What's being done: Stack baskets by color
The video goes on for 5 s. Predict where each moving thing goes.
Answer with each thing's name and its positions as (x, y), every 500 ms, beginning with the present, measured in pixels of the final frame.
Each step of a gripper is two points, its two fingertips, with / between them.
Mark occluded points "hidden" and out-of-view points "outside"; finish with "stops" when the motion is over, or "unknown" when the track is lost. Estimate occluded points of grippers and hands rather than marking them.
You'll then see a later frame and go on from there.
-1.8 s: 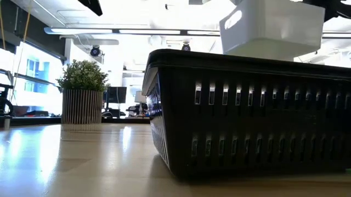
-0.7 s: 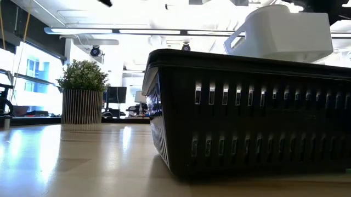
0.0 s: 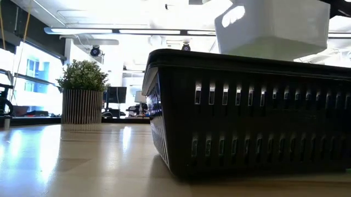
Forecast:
white plastic basket: (273, 28) (270, 33) (254, 34) (236, 34) (230, 46) (232, 81) (228, 100) (228, 107) (228, 116) (228, 121) (228, 121)
robot's left gripper: outside outside outside (121, 8)/outside (119, 10)/(109, 1) (119, 10)/(109, 1) (114, 15)/(102, 7) (111, 16)/(100, 9) (110, 17)/(100, 9) (108, 19)/(97, 11) (108, 19)/(97, 11)
robot's right gripper: (295, 38)/(295, 38) (298, 43)/(298, 43) (283, 46)/(283, 46) (264, 48)/(264, 48) (256, 45)/(256, 45) (248, 60)/(248, 60) (230, 77)/(230, 77) (227, 86)/(227, 86) (220, 98)/(220, 98) (223, 109)/(223, 109) (226, 111)/(228, 111)

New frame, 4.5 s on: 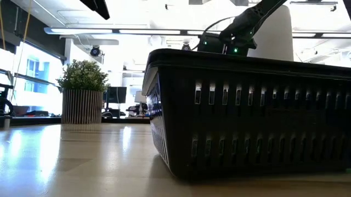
white plastic basket: (228, 121) (228, 121) hidden hidden hidden hidden hidden hidden hidden hidden (272, 45)
robot's right gripper: (223, 109)/(223, 109) (226, 111)/(228, 111) (222, 96)/(228, 97) (207, 67)/(212, 69) (192, 66)/(194, 66) (194, 88)/(194, 86) (198, 102)/(197, 100) (204, 112)/(203, 111) (202, 93)/(202, 93) (219, 54)/(219, 54) (266, 35)/(266, 35)

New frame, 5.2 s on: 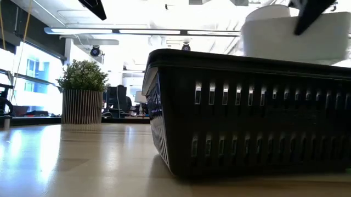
white plastic basket: (296, 41) (311, 45) (317, 67) (320, 81) (322, 87) (325, 93) stops
robot's left gripper: (104, 19)/(96, 8) (104, 19)/(96, 8) (104, 19)/(97, 8) (104, 19)/(97, 8) (104, 20)/(97, 7) (104, 20)/(98, 7) (112, 14)/outside stops
robot's right gripper: (293, 36)/(293, 36) (341, 33)/(341, 33) (349, 55)/(349, 55) (350, 72)/(350, 72) (350, 72)/(350, 72) outside outside/(350, 48) outside outside outside outside

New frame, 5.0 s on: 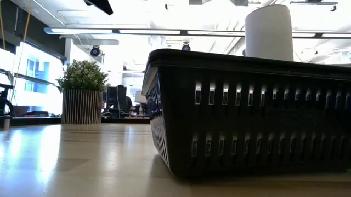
black slotted basket: hidden hidden hidden hidden (332, 3) (292, 2) (267, 9) (264, 26) (260, 44) (258, 73) (258, 101)
robot's left gripper: (111, 14)/(105, 0) (111, 14)/(105, 0) (110, 15)/(104, 1) (96, 37)/(85, 28) (79, 66)/(68, 57) (71, 73)/(60, 66) (71, 73)/(60, 66) (70, 74)/(59, 66) stops
robot's right gripper: outside outside outside outside outside outside outside (183, 25)/(183, 25) (188, 62)/(188, 62) (187, 72)/(187, 72) (194, 63)/(190, 74)

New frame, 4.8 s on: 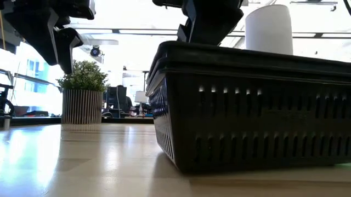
robot's left gripper: (70, 74)/(57, 67) (77, 72)/(62, 67) (109, 49)/(92, 41) (134, 40)/(121, 36) (139, 46)/(129, 44) (138, 46)/(129, 42) (137, 47)/(128, 43) (137, 47)/(128, 43) (137, 47)/(128, 43) (128, 56)/(117, 53) (119, 61)/(106, 59)
robot's right gripper: (189, 71)/(186, 76) (200, 43)/(200, 56) (234, 35)/(235, 45) (268, 52)/(270, 54) (350, 37)/(341, 45) outside outside outside outside outside outside

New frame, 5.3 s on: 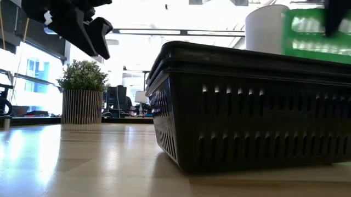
green plastic basket: (322, 38) (281, 51) (239, 64) (214, 71) hidden hidden hidden hidden hidden hidden hidden
robot's left gripper: (108, 59)/(95, 57) (93, 52)/(79, 47) (87, 47)/(74, 41) (87, 47)/(74, 41) (87, 47)/(74, 41) (85, 48)/(72, 42) stops
robot's right gripper: (329, 43)/(329, 43) (228, 19)/(228, 19) (198, 42)/(198, 42) (208, 69)/(208, 69) (205, 76)/(205, 76) (210, 90)/(210, 90) (203, 99)/(204, 99) (205, 98)/(205, 97) (205, 84)/(208, 84) (240, 78)/(241, 77) (238, 48)/(239, 47)

